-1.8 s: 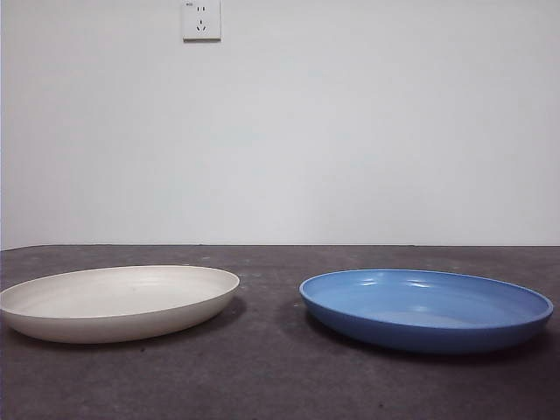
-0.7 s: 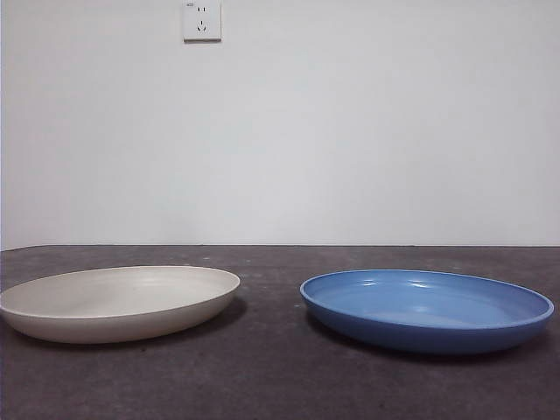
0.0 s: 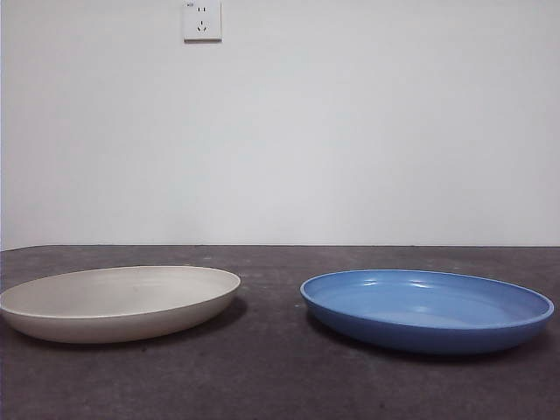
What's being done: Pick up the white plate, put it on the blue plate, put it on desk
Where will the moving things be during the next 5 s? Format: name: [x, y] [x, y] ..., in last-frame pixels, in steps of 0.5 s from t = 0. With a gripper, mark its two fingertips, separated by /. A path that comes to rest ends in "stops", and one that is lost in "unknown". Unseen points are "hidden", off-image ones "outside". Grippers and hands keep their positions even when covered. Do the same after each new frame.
white plate: [120, 304] [120, 304] [120, 304] [120, 304] [120, 304] [120, 304] [120, 304] [120, 303] [126, 300] [155, 277] [241, 233]
left gripper: outside outside outside [79, 117]/[0, 175] [87, 184]/[9, 242] [94, 236]/[16, 294] [93, 250]/[17, 301] [78, 273]/[29, 299] [65, 289]/[39, 302] [79, 271]/[67, 277] [157, 222]/[145, 228]

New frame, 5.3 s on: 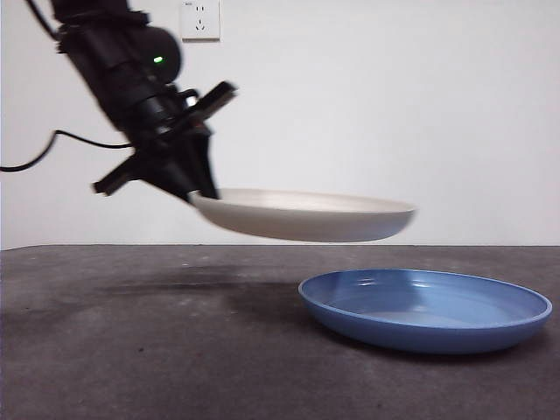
white plate: [303, 214] [381, 197] [412, 249] [430, 276] [429, 285] [419, 293] [420, 298] stops
left gripper: [216, 203]/[205, 210] [284, 190]/[275, 199] [309, 235]/[299, 246] [323, 258]/[312, 270] [334, 262]/[310, 276] [349, 233]/[296, 258] [359, 154]/[289, 203] [341, 73]/[268, 139] outside outside outside

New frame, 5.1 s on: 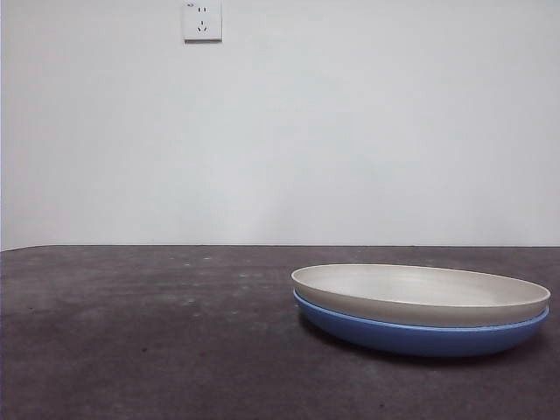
white plate: [420, 299] [420, 299] [420, 299] [420, 299] [420, 299] [414, 299] [396, 292] [339, 259] [280, 252] [257, 289] [264, 299]
blue plate: [420, 315] [420, 315] [420, 315] [420, 315] [420, 315] [415, 315] [397, 308] [343, 276] [282, 269] [260, 306] [266, 314]
right gripper: outside [497, 91]/[558, 135] [457, 210]/[543, 252] [444, 256]/[523, 297] [452, 275]/[514, 301] [470, 288]/[502, 298] [476, 288]/[485, 290] [423, 249]/[433, 253] [370, 243]/[380, 248] [351, 277]/[367, 283] [348, 275]/[386, 290]

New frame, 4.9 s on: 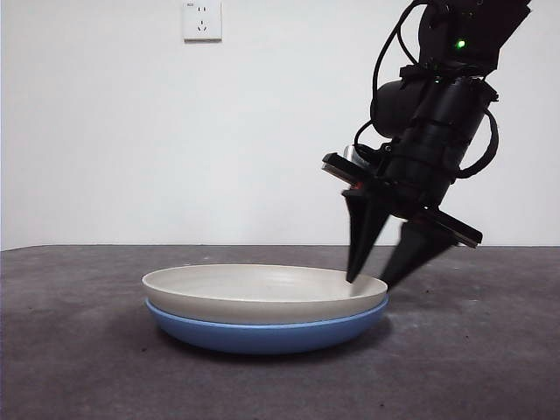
right gripper: [350, 282]/[378, 291] [360, 201]/[432, 231] [388, 91]/[481, 130] outside outside outside outside outside outside outside outside

